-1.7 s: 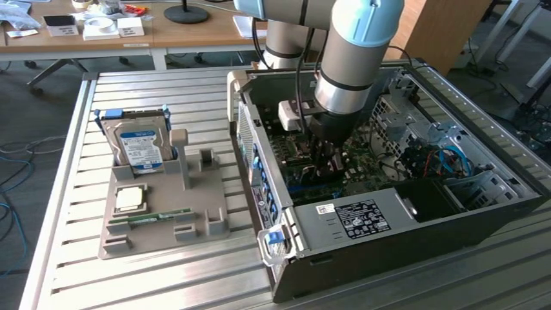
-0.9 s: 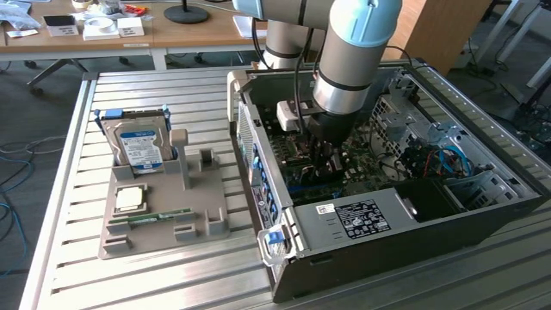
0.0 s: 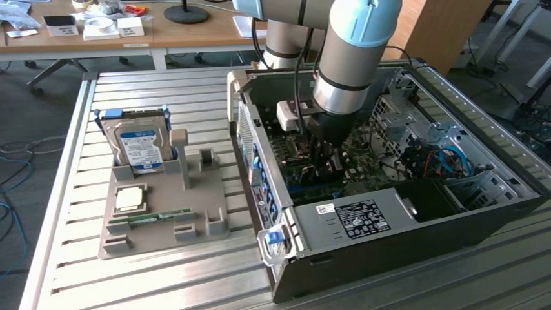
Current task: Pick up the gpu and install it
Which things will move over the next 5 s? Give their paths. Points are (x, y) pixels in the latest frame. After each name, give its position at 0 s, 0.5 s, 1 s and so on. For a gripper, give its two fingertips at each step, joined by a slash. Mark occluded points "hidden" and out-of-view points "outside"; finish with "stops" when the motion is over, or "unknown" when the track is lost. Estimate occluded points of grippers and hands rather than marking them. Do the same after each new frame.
gripper: (312, 171)/(315, 178) (311, 168)/(316, 180) (311, 168)/(316, 180) (311, 165)/(317, 178) (313, 162)/(318, 174) (314, 158)/(319, 170) (314, 156)/(320, 169) stops

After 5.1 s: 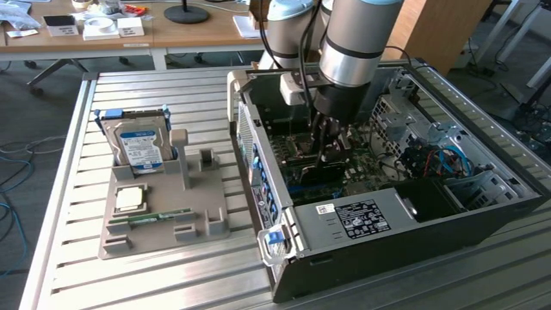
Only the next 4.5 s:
gripper: (315, 152)/(321, 165) (316, 151)/(322, 164) (316, 151)/(322, 164) (316, 151)/(322, 164) (316, 150)/(322, 162) (318, 145)/(324, 157) (320, 135)/(327, 148) stops

